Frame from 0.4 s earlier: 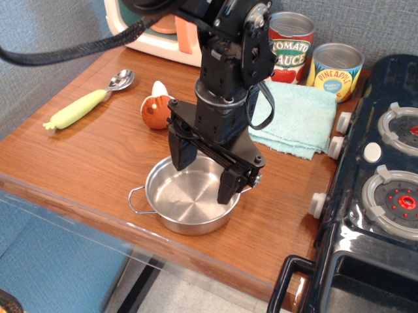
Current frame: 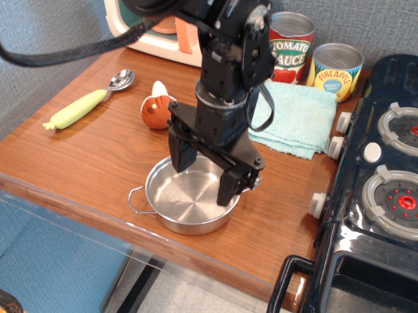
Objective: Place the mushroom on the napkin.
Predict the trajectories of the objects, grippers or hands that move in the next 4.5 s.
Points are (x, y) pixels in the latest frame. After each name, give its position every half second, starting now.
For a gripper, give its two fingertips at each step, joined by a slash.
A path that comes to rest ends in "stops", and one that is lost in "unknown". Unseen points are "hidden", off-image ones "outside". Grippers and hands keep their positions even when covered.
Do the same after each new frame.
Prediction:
brown and white plush mushroom: (161, 108) (161, 108) (161, 108) (163, 108) (168, 110) (183, 111) (239, 109) (296, 108) (305, 107) (294, 105)
black robot gripper: (180, 171)/(223, 205) (158, 142)/(202, 164) (137, 113)/(181, 124) (135, 108)/(175, 114) (146, 118)/(179, 124) (166, 126)/(194, 132) (217, 123)/(252, 131) (269, 119)/(310, 131) (279, 107)/(327, 120) (269, 90)/(319, 104)

